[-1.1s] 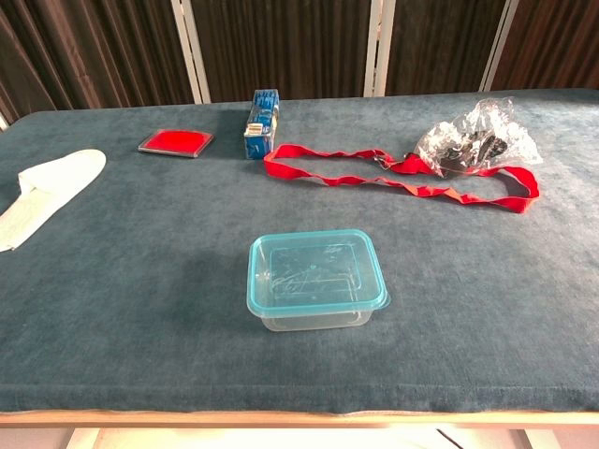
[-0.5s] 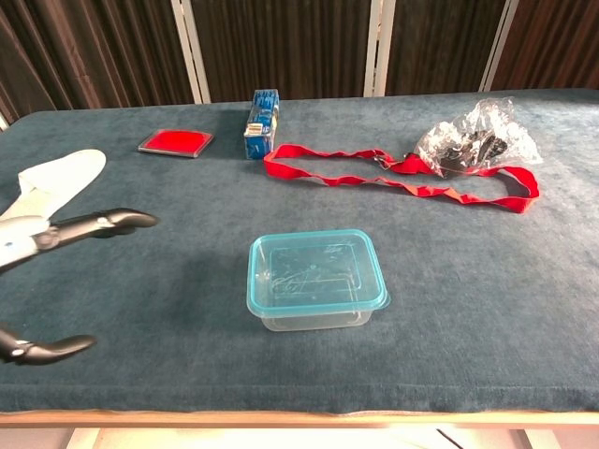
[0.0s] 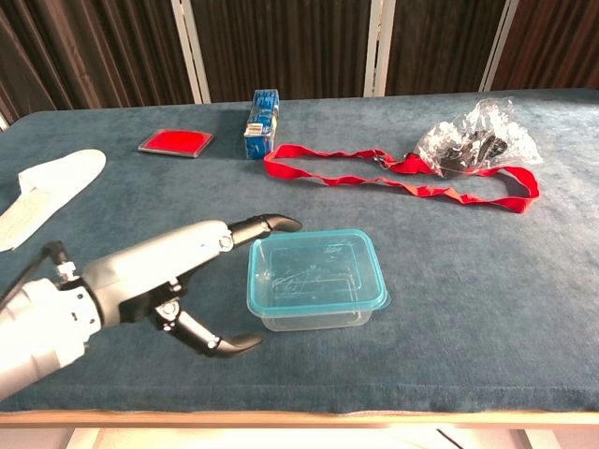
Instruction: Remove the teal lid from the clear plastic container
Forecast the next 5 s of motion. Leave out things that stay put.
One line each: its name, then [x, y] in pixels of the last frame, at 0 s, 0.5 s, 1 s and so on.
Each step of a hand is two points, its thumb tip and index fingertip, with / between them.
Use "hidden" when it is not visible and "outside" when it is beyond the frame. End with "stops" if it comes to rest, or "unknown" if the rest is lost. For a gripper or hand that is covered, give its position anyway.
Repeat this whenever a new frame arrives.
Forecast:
teal plastic lid: [315, 271] [314, 256] [314, 266] [315, 265] [316, 264] [327, 275] [318, 277] stops
left robot hand: [261, 340]/[301, 225] [279, 324]/[312, 226] [283, 319]/[315, 226] [282, 313]/[314, 224] [283, 309]/[311, 220] [289, 323]/[324, 225] [282, 325]/[315, 228] stops
right robot hand: outside outside outside outside outside outside [481, 304]/[418, 235] [389, 330]/[354, 283] [374, 329]/[341, 284] [369, 327]/[338, 283] [368, 324]/[338, 279]

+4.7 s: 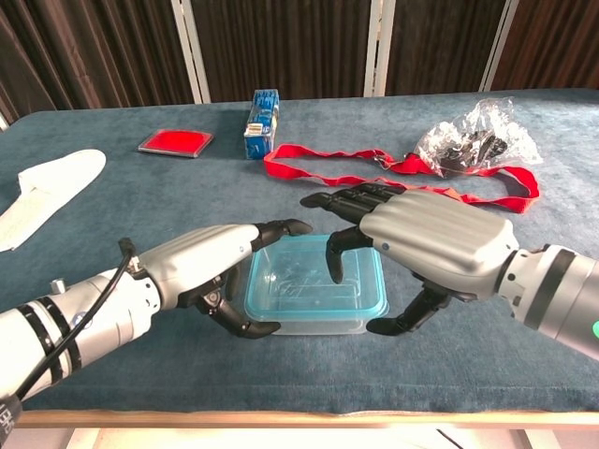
teal plastic lid: [315, 276] [315, 277] [316, 274] [316, 271] [313, 267] [312, 261] [327, 240] [347, 188] [457, 132] [490, 223] [472, 266]
clear plastic container: [315, 287] [314, 288] [314, 289] [313, 290] [312, 291] [312, 294] [325, 295] [321, 301] stops
left robot hand: [280, 326]/[312, 229] [279, 327]/[313, 232] [278, 330]/[314, 234] [277, 332]/[313, 235] [275, 333]/[311, 236] [274, 333]/[313, 233] [267, 304]/[305, 206] [236, 267]/[271, 171] [136, 213]/[168, 110] [64, 212]/[89, 110] [0, 223]/[28, 120]
right robot hand: [368, 326]/[338, 282] [369, 324]/[339, 278] [363, 314]/[333, 269] [354, 305]/[329, 266] [339, 293]/[333, 276] [338, 275]/[338, 263] [342, 246]/[343, 237] [361, 180]/[364, 171] [463, 126]/[466, 118] [494, 244]/[468, 173] [563, 292]/[496, 183]

